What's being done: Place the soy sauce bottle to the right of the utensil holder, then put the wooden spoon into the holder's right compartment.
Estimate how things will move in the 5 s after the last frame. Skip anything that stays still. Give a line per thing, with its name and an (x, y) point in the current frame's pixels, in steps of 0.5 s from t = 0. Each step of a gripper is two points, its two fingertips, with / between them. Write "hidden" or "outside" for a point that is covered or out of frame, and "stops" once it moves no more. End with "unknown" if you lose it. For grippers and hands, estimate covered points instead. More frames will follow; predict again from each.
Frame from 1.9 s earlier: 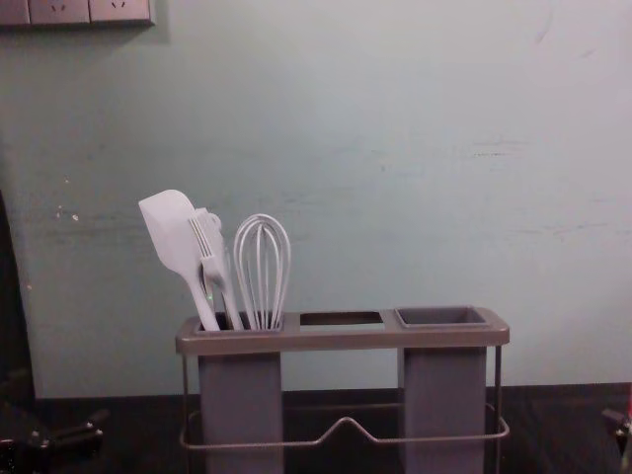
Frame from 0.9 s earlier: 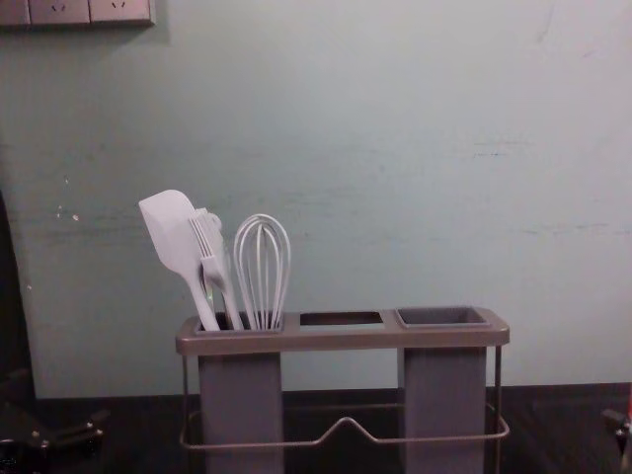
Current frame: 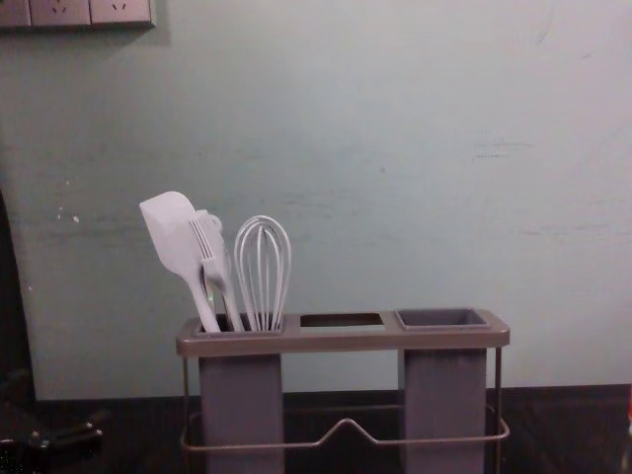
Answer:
soy sauce bottle with red cap: (630, 439) (630, 439) (630, 439) (630, 439) (630, 439) hidden hidden (630, 462) (630, 445) (627, 418) (589, 404)
right gripper: outside outside outside outside (613, 402)/(630, 380) (592, 396)/(630, 376) (600, 390)/(630, 373) (613, 366)/(630, 361) (617, 339)/(630, 336) (597, 321)/(630, 318) (556, 309)/(598, 306)

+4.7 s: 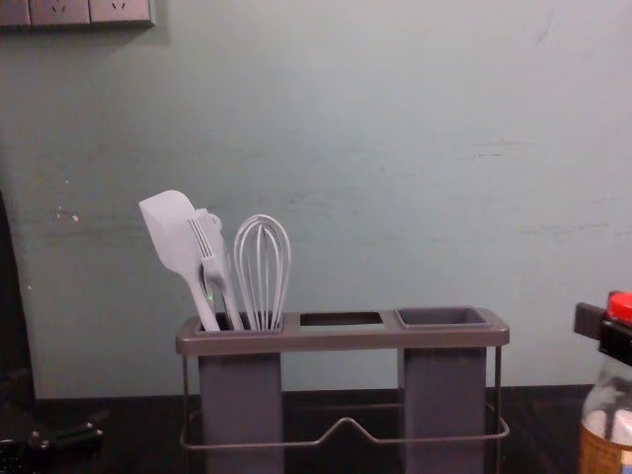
soy sauce bottle with red cap: (613, 412) (572, 402) (547, 404) (536, 403) stops
right gripper: (579, 318)/(617, 314) (541, 307)/(583, 304) (521, 301)/(567, 297) (521, 264)/(581, 257) (531, 226)/(607, 213) (445, 303)/(519, 272) (432, 404)/(509, 384) (424, 461)/(502, 451) (422, 466)/(499, 464) outside outside

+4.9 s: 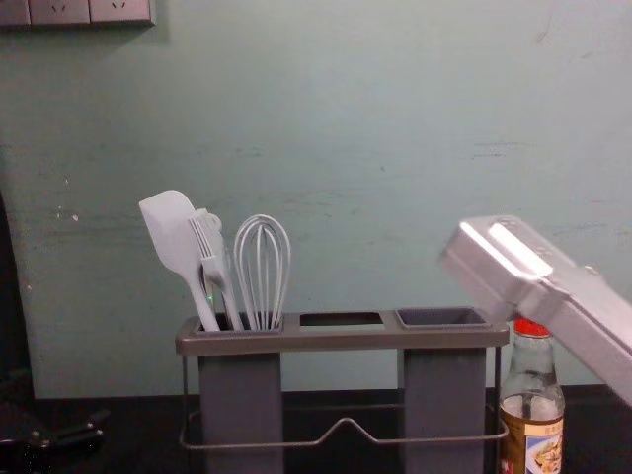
wooden spoon: hidden hidden hidden hidden hidden hidden (389, 471) (452, 428) (512, 323) (555, 268) (549, 262)
right gripper: outside outside outside outside outside outside outside (380, 381)/(465, 326) (434, 270)/(532, 229) (481, 208)/(589, 170) (478, 202)/(581, 167)

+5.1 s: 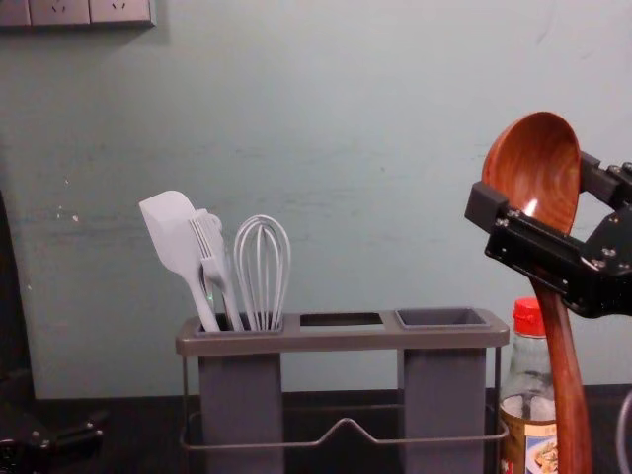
wooden spoon: (546, 263) (548, 261) (521, 208) (481, 166) (447, 134) (437, 156) (431, 213) (436, 266) (428, 305) (412, 314) (411, 314)
right gripper: (475, 202)/(577, 168) (476, 200)/(579, 166) (462, 145)/(553, 118) (427, 109)/(509, 83) (397, 83)/(471, 59) (387, 108)/(459, 81) (383, 165)/(452, 136) (391, 218)/(460, 188) (396, 234)/(468, 203) (408, 190)/(487, 157) (437, 135)/(521, 102)

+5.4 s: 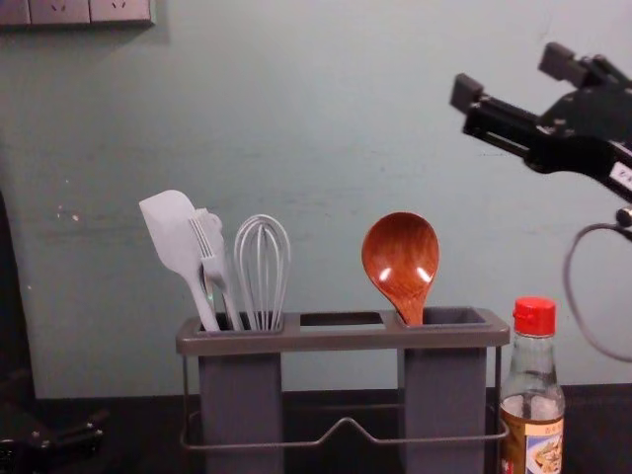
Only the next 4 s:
right gripper: (459, 91)/(548, 57) outside outside outside (628, 357)/(630, 346) stops

